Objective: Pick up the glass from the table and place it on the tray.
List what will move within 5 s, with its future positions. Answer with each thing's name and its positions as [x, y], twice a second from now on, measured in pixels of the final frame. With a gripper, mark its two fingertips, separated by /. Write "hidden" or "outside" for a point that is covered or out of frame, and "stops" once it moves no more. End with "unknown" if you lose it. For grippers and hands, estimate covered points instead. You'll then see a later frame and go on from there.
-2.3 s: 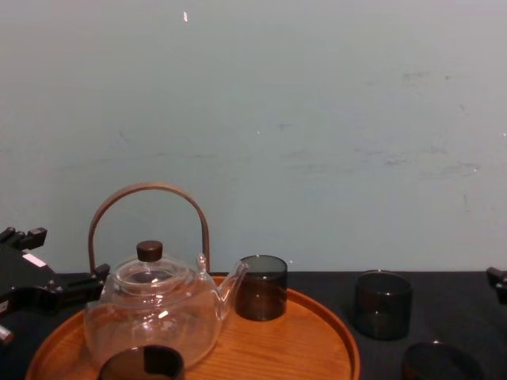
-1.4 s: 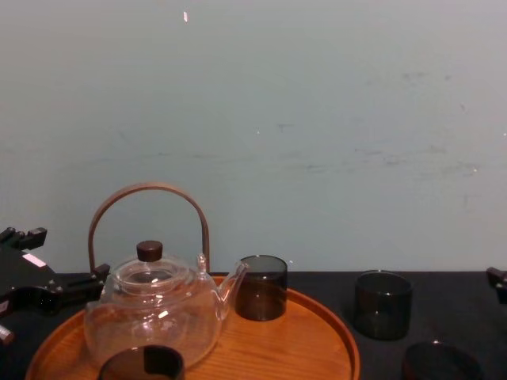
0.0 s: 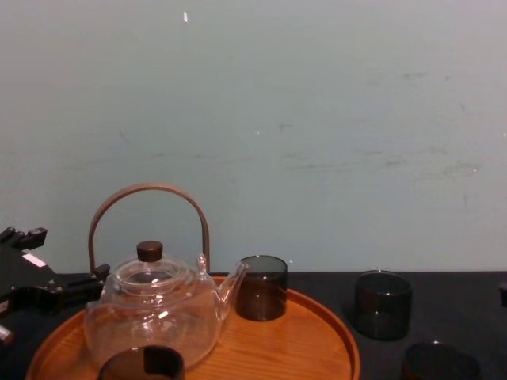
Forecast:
dark tinted glass: [440, 378] [440, 378] [440, 378] [440, 378] [440, 378] [439, 378] [430, 373] [415, 359] [375, 332] [319, 321] [285, 330]
right gripper: [502, 294]/[505, 258] [483, 322]/[502, 290] [463, 351]/[497, 321] [444, 378]/[492, 353] [433, 378]/[481, 351] [412, 378]/[459, 350] [396, 374]/[442, 346] [380, 360]/[427, 327] [341, 332]/[388, 298] [286, 322]/[332, 286] [251, 333]/[298, 294]

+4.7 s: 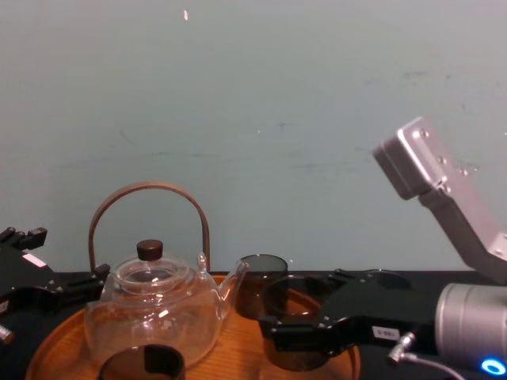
dark tinted glass: [297, 323] [277, 334] [262, 345] [256, 358] [249, 370] [249, 374] stops
right gripper: [264, 325]/[310, 287] [242, 339]/[289, 298] [226, 352]/[274, 309] [218, 365]/[267, 322] [211, 377]/[260, 335] [212, 378]/[263, 344] [226, 378]/[279, 340] [254, 378]/[308, 335] [325, 378]/[376, 340] [392, 373]/[440, 337] [444, 336]/[495, 305]

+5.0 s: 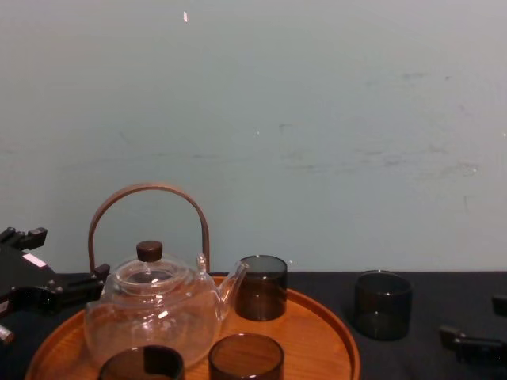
dark tinted glass: [383, 305] [383, 305] [383, 305] [382, 305] [381, 304] [380, 304] [378, 303] [379, 304] [383, 304] [380, 292] [376, 284]
right gripper: [444, 336]/[495, 305] [419, 316]/[470, 290] [399, 308]/[447, 283] [382, 305]/[427, 280] [365, 300]/[409, 276] [354, 297]/[396, 273] [352, 296]/[393, 273] [352, 297]/[393, 274] [356, 297]/[395, 274] [352, 284]/[392, 260] [348, 276]/[389, 252]

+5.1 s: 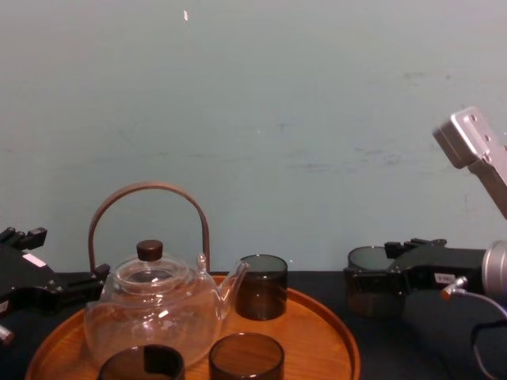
dark tinted glass: [375, 283] [371, 279] [362, 274] [350, 275] [335, 281] [326, 286] [318, 296] [317, 300] [315, 305] [313, 308] [311, 310]
right gripper: [347, 275]/[388, 250] [341, 271]/[383, 245] [332, 266]/[373, 238] [319, 267]/[361, 237] [304, 274]/[346, 242] [295, 281]/[336, 247] [287, 291]/[328, 257] [286, 296]/[326, 262] [284, 300]/[324, 266] [281, 303]/[322, 270] [278, 304]/[318, 271]

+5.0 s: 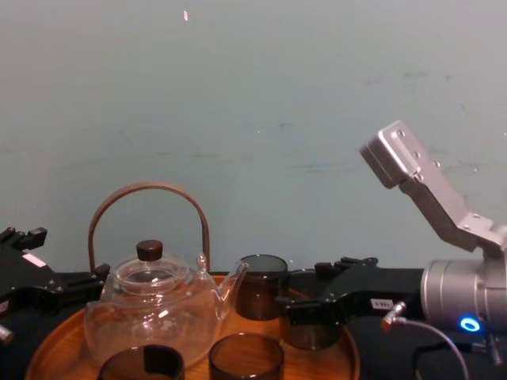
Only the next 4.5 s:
dark tinted glass: [311, 310] [306, 316] [303, 321] [304, 323] [305, 326] stops
right gripper: [278, 304]/[318, 271] [274, 311]/[314, 278] [273, 317]/[313, 283] [277, 319]/[318, 285] [281, 322]/[323, 288] [299, 318]/[341, 283] [336, 306]/[379, 268] [371, 295]/[416, 257] [404, 285]/[452, 249] [437, 275]/[488, 242]

